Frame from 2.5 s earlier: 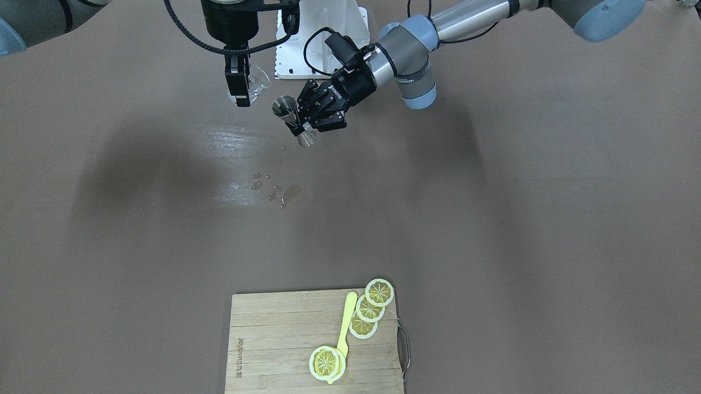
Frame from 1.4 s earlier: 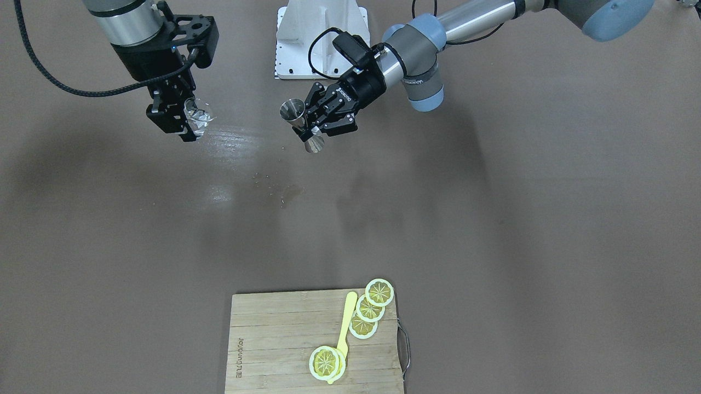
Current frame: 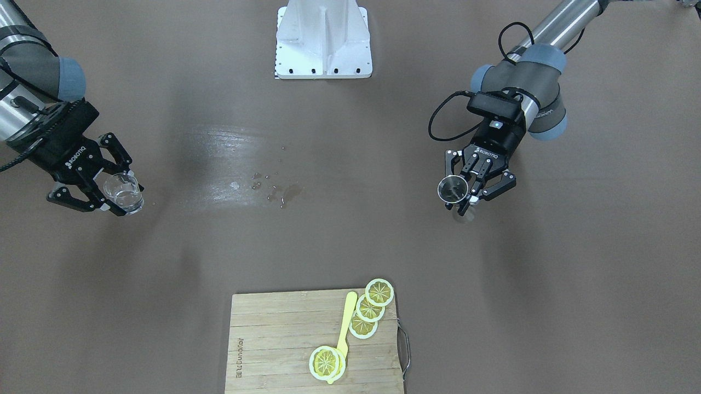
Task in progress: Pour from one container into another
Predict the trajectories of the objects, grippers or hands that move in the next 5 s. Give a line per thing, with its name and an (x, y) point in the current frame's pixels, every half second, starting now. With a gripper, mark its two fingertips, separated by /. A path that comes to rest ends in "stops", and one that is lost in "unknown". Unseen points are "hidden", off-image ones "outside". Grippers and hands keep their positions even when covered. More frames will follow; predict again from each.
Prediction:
clear glass measuring cup: (124, 194) (117, 203) (110, 213) (113, 219) (126, 223) (136, 227) (144, 229) (140, 226) (128, 213) (118, 203) (113, 200)
steel jigger: (458, 198) (472, 193) (486, 188) (502, 185) (522, 182) (527, 187) (530, 192) (528, 196) (527, 199) stops
robot's left gripper: (458, 216)/(448, 211) (470, 215)/(459, 211) (485, 213)/(473, 209) (502, 205)/(490, 204) (526, 201)/(515, 201) (531, 197)/(522, 199) (533, 204)/(525, 207) (531, 208)/(523, 210) stops
robot's right gripper: (139, 192)/(124, 213) (124, 200)/(108, 220) (118, 213)/(103, 232) (131, 214)/(120, 234) (140, 217)/(132, 237) (147, 223)/(140, 243) (156, 225)/(149, 245) (152, 220)/(144, 239) (140, 206)/(132, 225) (128, 196)/(120, 215) (123, 193)/(115, 212)

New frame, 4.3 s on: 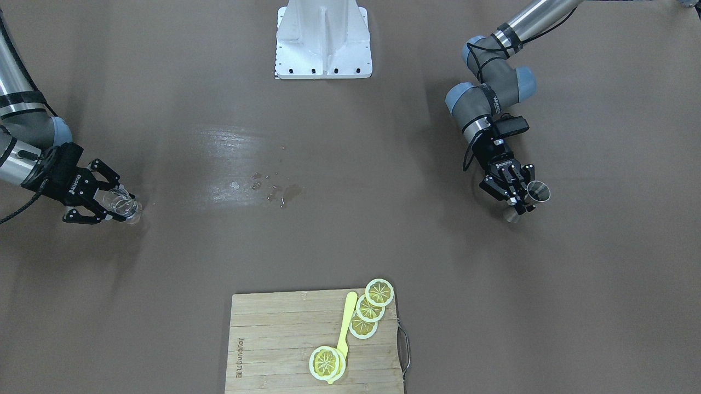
robot's left gripper: (531, 211)/(523, 214) (529, 211)/(522, 213) (529, 209)/(520, 213) (532, 208)/(518, 213) (536, 196)/(502, 207) (531, 183)/(496, 192) (540, 166)/(504, 173) (545, 147)/(507, 152) (535, 129)/(491, 139) (497, 131)/(448, 143) (469, 153)/(422, 160)
robot's right gripper: (132, 200)/(124, 218) (123, 193)/(115, 212) (123, 195)/(115, 213) (123, 196)/(114, 215) (123, 194)/(112, 219) (123, 190)/(108, 221) (120, 187)/(100, 222) (82, 201)/(50, 241) (18, 241)/outside outside outside

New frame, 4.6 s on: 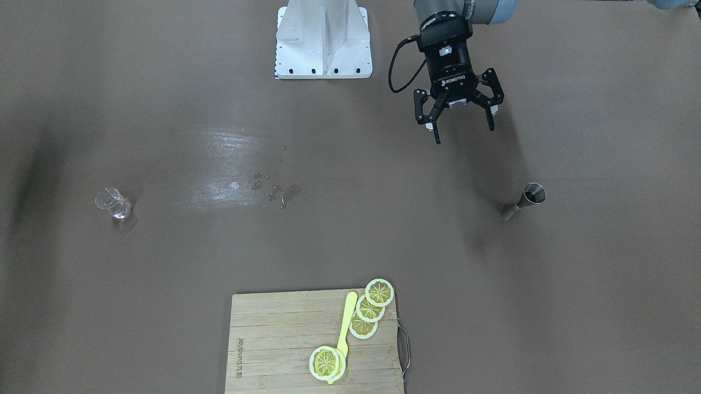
robot's left gripper: (492, 133)/(442, 145) (466, 157)/(420, 163) (471, 193)/(429, 183) (555, 235)/(505, 223) (647, 250)/(593, 242) outside/(660, 228) outside/(700, 200) outside outside outside outside

